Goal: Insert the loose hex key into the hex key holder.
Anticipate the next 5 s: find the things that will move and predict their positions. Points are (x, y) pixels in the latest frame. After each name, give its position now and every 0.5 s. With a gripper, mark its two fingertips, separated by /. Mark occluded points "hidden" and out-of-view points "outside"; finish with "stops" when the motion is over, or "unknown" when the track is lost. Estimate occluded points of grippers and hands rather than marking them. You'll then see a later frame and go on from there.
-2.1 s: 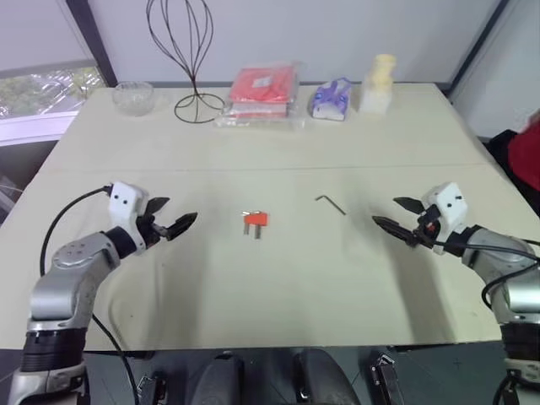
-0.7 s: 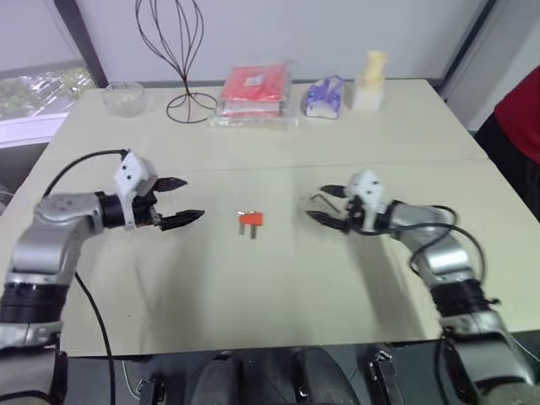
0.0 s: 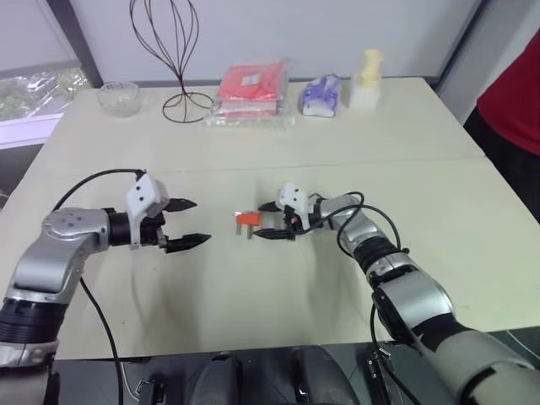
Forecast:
orange hex key holder: (248, 220) (246, 219) (251, 178) (251, 155) (250, 150) (250, 155) (240, 163) (242, 176) (243, 186) (244, 187) (248, 188)
left gripper: (197, 205)/(211, 236) (197, 207)/(214, 238) (228, 162)/(240, 185) (246, 144)/(259, 162) (254, 141)/(267, 154) (258, 149)/(266, 154) (250, 159)/(256, 165) (251, 172)/(257, 178) (251, 182)/(257, 188) (252, 183)/(258, 189) (256, 185)/(262, 190)
right gripper: (257, 208)/(252, 233) (255, 210)/(252, 224) (258, 167)/(262, 184) (259, 144)/(265, 163) (259, 138)/(265, 158) (266, 138)/(270, 162) (305, 131)/(300, 175) (315, 161)/(304, 190) (321, 186)/(309, 199) (320, 189)/(313, 196) (328, 183)/(312, 203)

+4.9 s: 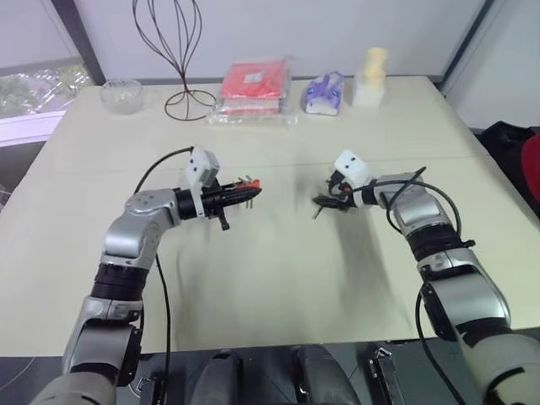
orange hex key holder: (247, 188) (251, 189) (253, 190) (253, 191) (253, 191) (255, 192) (253, 195) (254, 195) (255, 196) (256, 182) (258, 159)
L-shaped metal hex key: (322, 206) (324, 206) (321, 206) (305, 213) (304, 216) (302, 221) (306, 220) (303, 220) (301, 220) (295, 186) (286, 130)
left gripper: (256, 185)/(262, 190) (260, 186)/(266, 192) (262, 187)/(268, 193) (262, 187)/(268, 193) (262, 188)/(268, 193) (263, 188)/(270, 194) (262, 192)/(268, 197) (262, 192)/(269, 197) (263, 192)/(269, 197) (265, 178)/(271, 183) (268, 155)/(274, 161)
right gripper: (326, 181)/(311, 199) (335, 195)/(316, 219) (319, 199)/(308, 208) (310, 201)/(306, 204) (298, 200)/(299, 206) (297, 200)/(298, 219) (305, 193)/(299, 216) (302, 202)/(295, 219) (299, 211)/(292, 223) (293, 176)/(287, 185) (286, 115)/(281, 120)

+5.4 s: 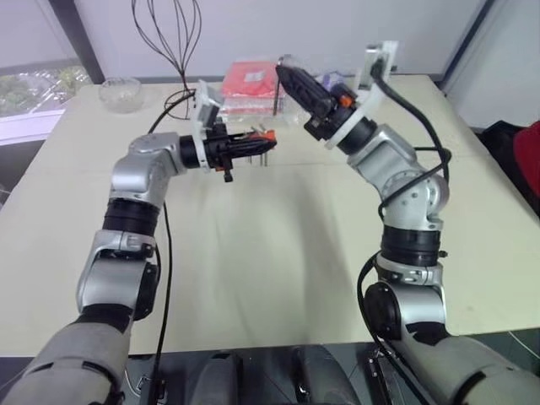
orange hex key holder: (260, 140) (263, 138) (265, 138) (264, 140) (261, 142) (260, 145) (258, 149) (257, 153) (258, 150) (257, 149) (258, 156)
L-shaped metal hex key: (278, 84) (278, 100) (277, 104) (277, 106) (278, 108) (279, 109) (280, 112) (281, 114) (278, 120) (278, 121) (270, 131)
left gripper: (270, 137)/(277, 143) (273, 134)/(280, 140) (275, 135)/(282, 140) (274, 136)/(280, 142) (271, 138)/(277, 144) (269, 141)/(276, 147) (267, 146)/(274, 152) (266, 149)/(273, 156) (267, 147)/(274, 153) (266, 145)/(273, 150) (266, 152)/(273, 158)
right gripper: (281, 66)/(276, 68) (281, 79)/(277, 81) (279, 84)/(275, 85) (281, 89)/(276, 91) (284, 94)/(279, 97) (285, 97)/(280, 100) (286, 100)/(281, 103) (287, 102)/(282, 105) (283, 108)/(278, 111) (284, 109)/(280, 112) (272, 119)/(268, 122)

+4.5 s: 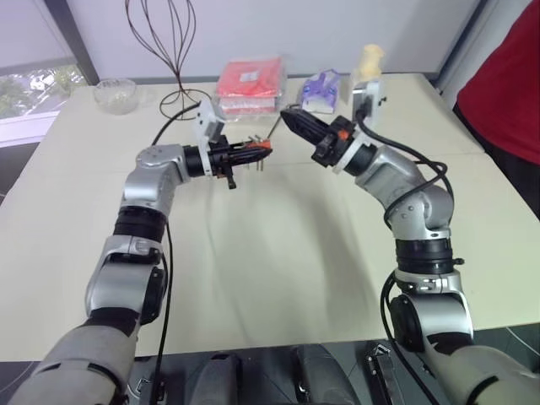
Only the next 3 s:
L-shaped metal hex key: (278, 121) (270, 131) (267, 135) (268, 132) (271, 128) (271, 127) (269, 150)
right gripper: (284, 109)/(280, 112) (272, 119)/(268, 122) (267, 122)/(263, 126) (274, 118)/(265, 124) (290, 112)/(268, 126) (289, 106)/(269, 117) (279, 106)/(261, 120)

